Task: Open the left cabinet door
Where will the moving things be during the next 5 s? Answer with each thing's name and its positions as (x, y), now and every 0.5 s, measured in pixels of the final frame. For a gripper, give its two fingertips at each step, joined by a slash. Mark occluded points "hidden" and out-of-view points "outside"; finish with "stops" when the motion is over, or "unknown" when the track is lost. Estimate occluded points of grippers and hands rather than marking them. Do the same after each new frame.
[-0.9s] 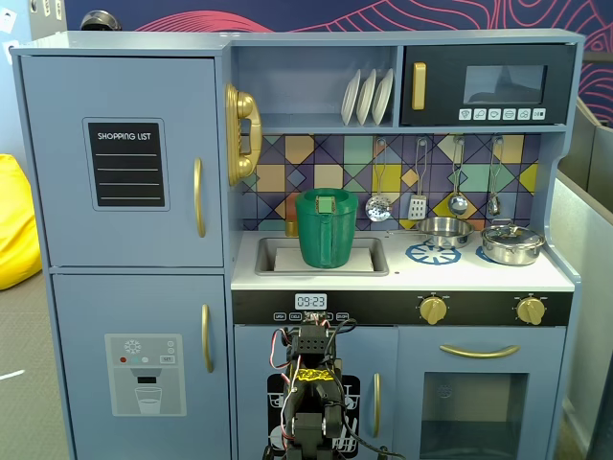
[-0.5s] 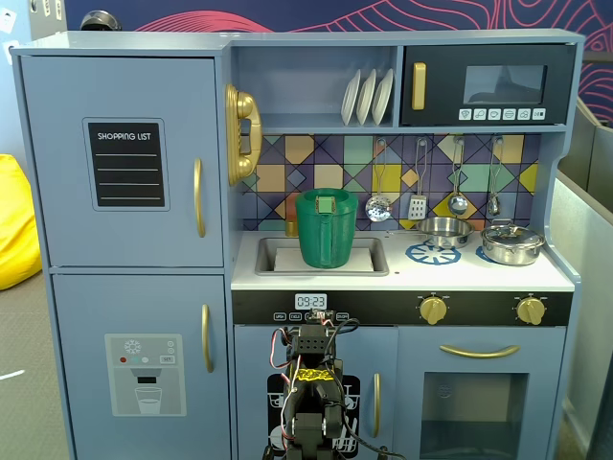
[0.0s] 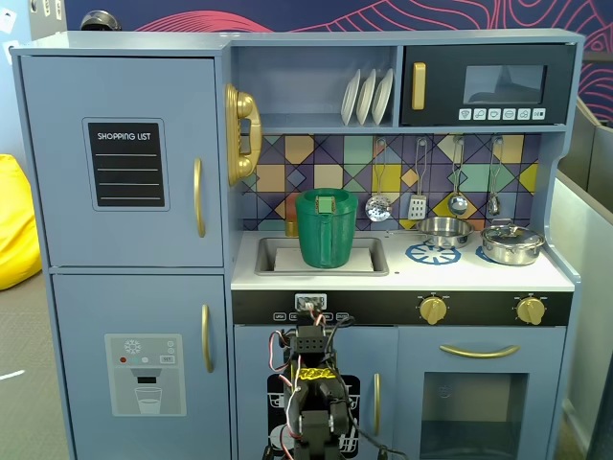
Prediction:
blue cabinet door with shopping list: (125, 161) (125, 161) (125, 161) (125, 161) (125, 161) (125, 163) (119, 168) (114, 171) (108, 175) (91, 180) (82, 183)
gripper: (318, 388)/(318, 388) (273, 295)/(270, 296) (232, 218)/(227, 220) (210, 197)/(197, 203) (204, 199)/(191, 204) (178, 209)/(167, 215) (179, 207)/(169, 214) (242, 192)/(232, 197) (208, 202)/(201, 207) (161, 222)/(154, 228) (298, 267)/(293, 268)

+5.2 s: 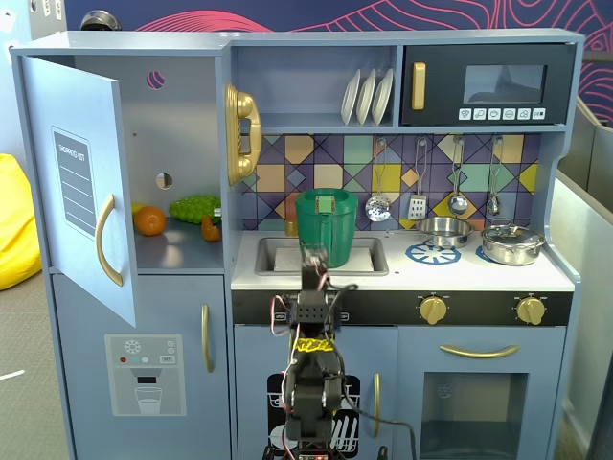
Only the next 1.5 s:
gripper: (321, 317)/(316, 317) (328, 384)/(323, 383) (327, 409)/(326, 409) (328, 411)/(327, 411)

